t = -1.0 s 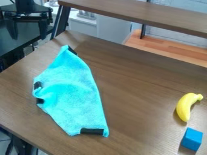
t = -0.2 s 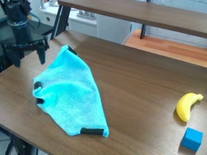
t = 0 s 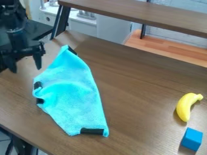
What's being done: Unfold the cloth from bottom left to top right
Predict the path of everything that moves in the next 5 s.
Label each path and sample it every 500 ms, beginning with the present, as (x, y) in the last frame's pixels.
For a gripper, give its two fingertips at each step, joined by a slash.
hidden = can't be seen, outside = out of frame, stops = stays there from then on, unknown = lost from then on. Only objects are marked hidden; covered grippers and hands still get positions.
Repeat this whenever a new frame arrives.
turquoise cloth: (71, 96) (71, 96) (71, 96) (70, 96) (78, 95) (89, 93) (99, 91) (97, 88) (70, 85) (59, 83) (60, 83)
black robot gripper: (15, 73)/(39, 70) (17, 85)/(41, 84) (21, 95)/(43, 93) (30, 93)/(38, 92) (47, 89)/(52, 88) (66, 84)/(70, 84) (85, 79)/(89, 79) (80, 81)/(84, 82) (51, 79)/(55, 79) (42, 74)/(45, 74) (49, 56)/(53, 55)

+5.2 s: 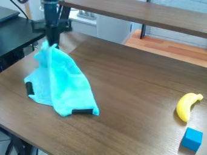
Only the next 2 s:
turquoise cloth: (61, 83) (61, 81) (62, 81) (66, 79) (70, 76)
black robot gripper: (52, 49)/(56, 48) (79, 52)/(82, 52) (92, 63)/(95, 62) (105, 62)/(109, 61) (113, 55)/(117, 53)

